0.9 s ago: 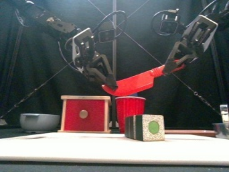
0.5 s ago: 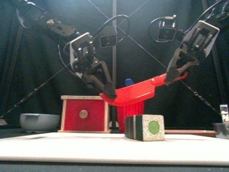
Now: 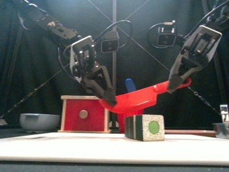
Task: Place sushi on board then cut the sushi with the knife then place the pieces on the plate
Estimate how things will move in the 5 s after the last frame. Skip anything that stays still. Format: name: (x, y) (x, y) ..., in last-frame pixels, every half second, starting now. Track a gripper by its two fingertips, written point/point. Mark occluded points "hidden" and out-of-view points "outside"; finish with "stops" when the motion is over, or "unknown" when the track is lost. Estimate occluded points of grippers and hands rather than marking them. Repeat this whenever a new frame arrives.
red plastic knife: (141, 98) (142, 100) (142, 104) (143, 113) (144, 120) (144, 116) (144, 97) (147, 95) (147, 99) (147, 102) (146, 103)
left gripper: (115, 104)/(113, 105) (115, 106)/(113, 107) (115, 109)/(113, 110) (114, 118)/(112, 118) (114, 125)/(112, 125) (115, 120)/(113, 120) (118, 101)/(116, 102) (117, 99)/(115, 100) (117, 103)/(115, 104) (116, 106)/(115, 107) (116, 107)/(114, 107)
right gripper: (170, 90)/(170, 92) (171, 93)/(172, 95) (172, 97)/(173, 99) (174, 109)/(173, 111) (173, 119)/(173, 120) (171, 115)/(171, 116) (173, 92)/(173, 94) (179, 91)/(178, 94) (179, 95)/(178, 98) (179, 98)/(178, 101) (178, 99)/(178, 101)

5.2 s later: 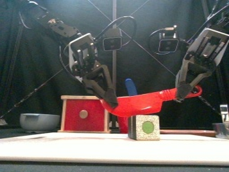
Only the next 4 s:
red plastic knife: (146, 103) (146, 104) (148, 109) (149, 114) (149, 113) (146, 90) (152, 98) (155, 107) (158, 116)
toy sushi roll: (143, 127) (143, 127) (145, 127) (146, 127) (147, 128) (147, 128) (147, 128) (148, 128) (150, 128)
left gripper: (116, 107)/(114, 107) (116, 108)/(114, 109) (115, 113)/(113, 113) (114, 117)/(113, 118) (113, 116)/(112, 117) (112, 94)/(110, 95) (116, 101)/(113, 102) (115, 109)/(113, 110) (114, 118)/(112, 119)
right gripper: (178, 99)/(177, 101) (179, 101)/(178, 103) (181, 107)/(180, 109) (184, 113)/(182, 115) (185, 112)/(184, 114) (182, 86)/(181, 89) (192, 95)/(190, 98) (196, 105)/(194, 108) (201, 116)/(198, 118)

